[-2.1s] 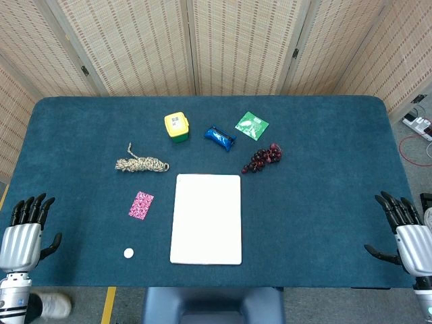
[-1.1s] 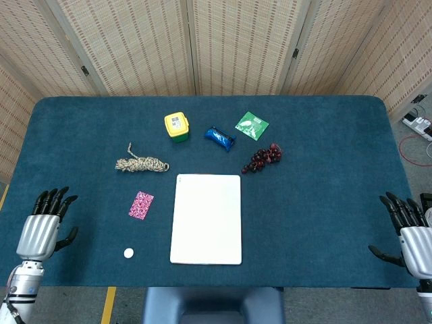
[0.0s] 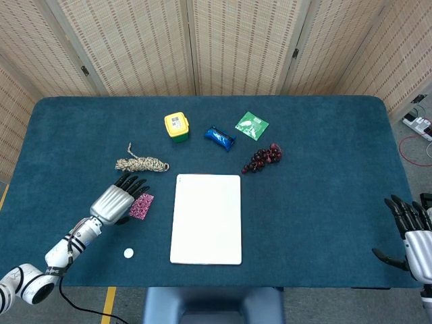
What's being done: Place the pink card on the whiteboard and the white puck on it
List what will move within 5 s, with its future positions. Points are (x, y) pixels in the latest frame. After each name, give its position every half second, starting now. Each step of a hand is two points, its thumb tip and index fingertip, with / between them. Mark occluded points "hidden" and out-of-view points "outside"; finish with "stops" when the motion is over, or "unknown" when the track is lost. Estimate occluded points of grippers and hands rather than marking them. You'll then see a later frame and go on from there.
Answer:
pink patterned card: (141, 205) (141, 205) (141, 205) (141, 205) (141, 205) (141, 206) (148, 206) (173, 212) (191, 217) (198, 219) (198, 219)
left robot hand: (129, 218)/(150, 187) (133, 219)/(153, 192) (135, 219)/(153, 193) (135, 218)/(151, 192) (134, 217)/(150, 192) (135, 217)/(149, 192) (141, 217)/(156, 192) (164, 220)/(182, 198) (179, 225)/(200, 204) (179, 230)/(202, 209) (156, 238)/(177, 221)
right robot hand: (372, 249)/(384, 199) (373, 249)/(385, 200) (374, 249)/(388, 200) (375, 249)/(389, 200) (375, 249)/(389, 199) (376, 248)/(389, 199) (376, 248)/(389, 199) (378, 249)/(393, 200) (380, 249)/(394, 200) (379, 248)/(392, 199) (371, 247)/(383, 197)

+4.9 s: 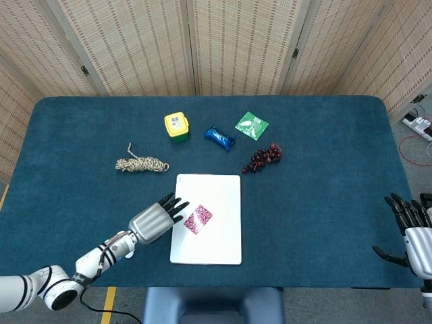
white round puck: (128, 253) hidden (128, 253) (128, 253) (128, 253) (128, 253) (129, 253) (132, 246) (158, 231) (188, 224) (200, 221)
left robot hand: (161, 234)/(183, 217) (137, 251)/(155, 235) (126, 256)/(141, 240) (125, 257)/(139, 241) (125, 258)/(138, 243) (125, 258)/(138, 243) (126, 257)/(139, 244) (130, 251)/(143, 237) (156, 235)/(170, 221) (185, 229)/(200, 214) (198, 225)/(213, 210)
right robot hand: (373, 246)/(385, 197) (367, 247)/(376, 198) (363, 248)/(373, 198) (364, 248)/(373, 198) (362, 247)/(372, 198) (362, 247)/(373, 197) (362, 246)/(372, 197) (362, 246)/(372, 197) (366, 247)/(376, 198) (370, 248)/(382, 198) (374, 248)/(387, 198)

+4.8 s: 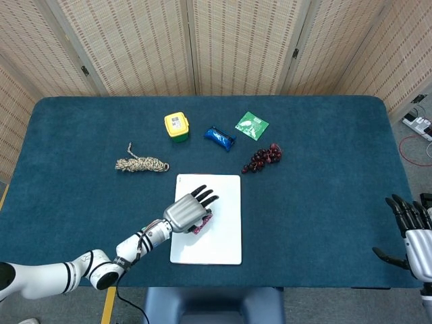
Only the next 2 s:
left robot hand: (196, 227)/(211, 211) (201, 223)/(215, 207) (196, 220)/(213, 198) (180, 213)/(198, 185) (136, 198)/(142, 166)

